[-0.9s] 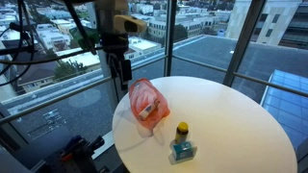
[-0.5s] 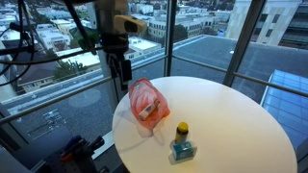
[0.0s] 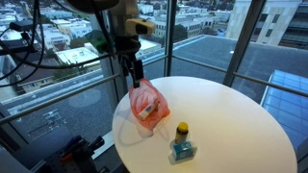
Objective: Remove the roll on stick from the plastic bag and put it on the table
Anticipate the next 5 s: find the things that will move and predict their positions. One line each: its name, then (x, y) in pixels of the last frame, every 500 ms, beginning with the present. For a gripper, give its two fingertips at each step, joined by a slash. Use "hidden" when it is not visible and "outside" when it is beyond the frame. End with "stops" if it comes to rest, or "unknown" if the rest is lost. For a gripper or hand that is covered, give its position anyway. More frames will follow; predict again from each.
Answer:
white roll-on stick: (147, 111) (147, 111) (147, 111) (147, 111) (147, 111) (147, 111) (147, 111) (147, 111) (149, 111) (150, 106) (151, 102)
gripper: (135, 88)/(126, 77) (147, 89)/(137, 80) (151, 97)/(142, 88) (151, 103)/(143, 94) (151, 103)/(143, 94) (151, 105)/(142, 96) (152, 112)/(142, 104) (151, 117)/(141, 109) (148, 119)/(141, 113) (150, 114)/(144, 110) (151, 108)/(145, 104)

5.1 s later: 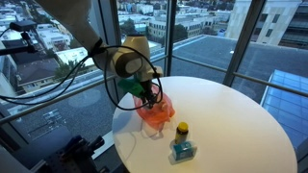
white roll-on stick: (151, 101) (146, 106) (141, 116) (148, 131) (156, 139) (163, 139) (165, 140) (167, 141) (167, 145) stops
gripper: (151, 108)/(145, 104) (143, 113)/(136, 109) (135, 124)/(130, 118) (139, 140)/(134, 131) (146, 148)/(142, 138) (155, 148)/(151, 139) (157, 149)/(153, 140) (159, 151)/(155, 141) (160, 151)/(156, 142) (160, 153)/(155, 142) (161, 147)/(152, 131)

